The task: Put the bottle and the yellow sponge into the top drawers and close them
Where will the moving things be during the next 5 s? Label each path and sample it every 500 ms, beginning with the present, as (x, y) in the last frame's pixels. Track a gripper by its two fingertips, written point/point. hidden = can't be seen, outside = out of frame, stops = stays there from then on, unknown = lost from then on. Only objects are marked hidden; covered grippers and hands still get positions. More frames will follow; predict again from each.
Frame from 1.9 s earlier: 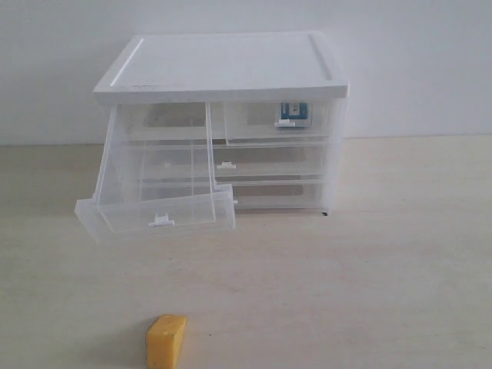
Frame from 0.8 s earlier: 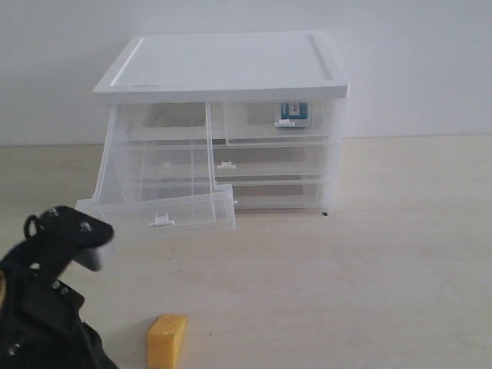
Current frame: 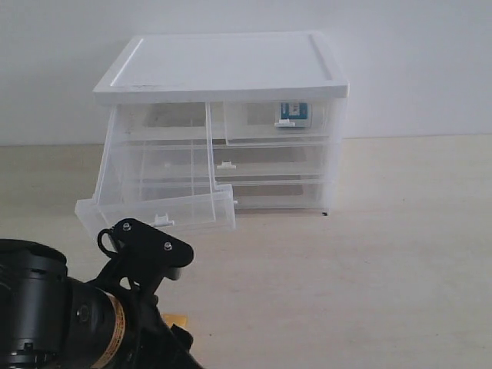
yellow sponge wedge: (165, 341) (165, 341) (166, 341) (181, 342) (177, 278) (138, 153) (149, 162) (166, 174) (163, 177) (161, 179) (161, 180)
robot's left gripper: (136, 338)/(178, 362) (131, 318)/(186, 339) (136, 331)/(173, 345) (159, 332)/(189, 345) (157, 310)/(188, 331) (84, 120)/(123, 135) (123, 136)/(154, 146) (145, 165)/(172, 173) (138, 155)/(176, 165) (122, 105)/(131, 107) (119, 144)/(122, 146)

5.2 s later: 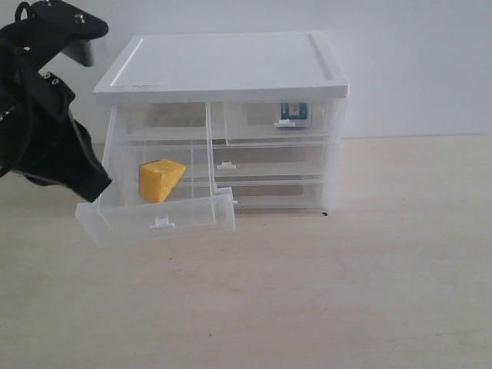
yellow sponge wedge: (161, 180) (161, 180) (161, 179) (162, 156) hidden hidden (167, 115) stops
small clear plastic drawer: (158, 175) (158, 175) (158, 175) (159, 161) (161, 146) (165, 133) (168, 125) stops
robot's left gripper: (101, 180)/(104, 182) (113, 237)/(114, 241) (130, 245)/(131, 249) (135, 194)/(136, 198) (147, 153)/(148, 157) (152, 126)/(153, 129) (156, 105)/(158, 108) (149, 130)/(151, 132) (105, 146)/(108, 147) (27, 126)/(30, 126) outside

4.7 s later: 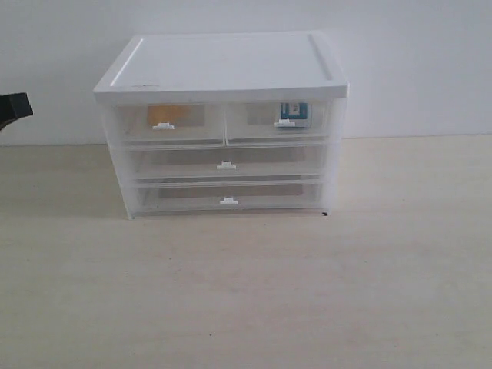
robot's left gripper: (14, 101)/(18, 101) outside outside outside outside outside outside outside outside stops

